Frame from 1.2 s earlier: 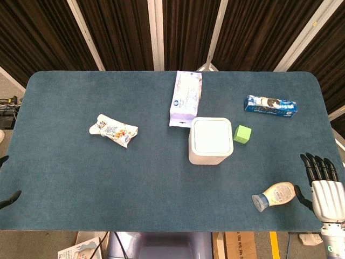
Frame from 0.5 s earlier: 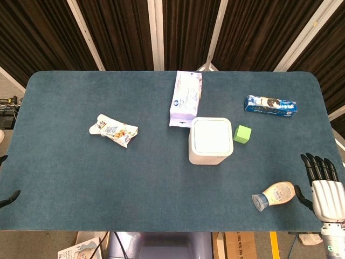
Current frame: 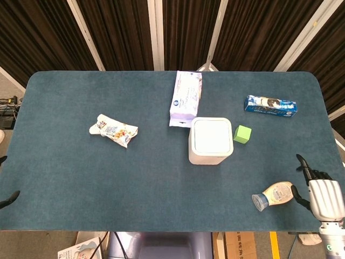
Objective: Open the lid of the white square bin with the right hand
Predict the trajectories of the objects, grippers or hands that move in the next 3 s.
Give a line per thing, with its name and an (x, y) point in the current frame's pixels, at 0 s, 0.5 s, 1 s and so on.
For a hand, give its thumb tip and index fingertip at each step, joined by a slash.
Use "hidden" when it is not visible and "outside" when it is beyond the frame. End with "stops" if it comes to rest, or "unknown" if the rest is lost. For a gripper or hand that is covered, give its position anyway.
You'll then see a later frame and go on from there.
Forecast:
white square bin lid: (212, 137) (212, 137) (212, 137) (212, 137) (212, 137) (212, 137) (213, 127)
left robot hand: (19, 191)/(7, 156) (20, 191)/(8, 156) (18, 190)/(5, 155) (14, 188)/(0, 155) stops
right robot hand: (292, 186)/(297, 154) (277, 181)/(266, 151) (246, 177)/(230, 150) (230, 172)/(214, 146) (228, 170)/(214, 146) (229, 169)/(216, 148) (235, 167)/(228, 141)

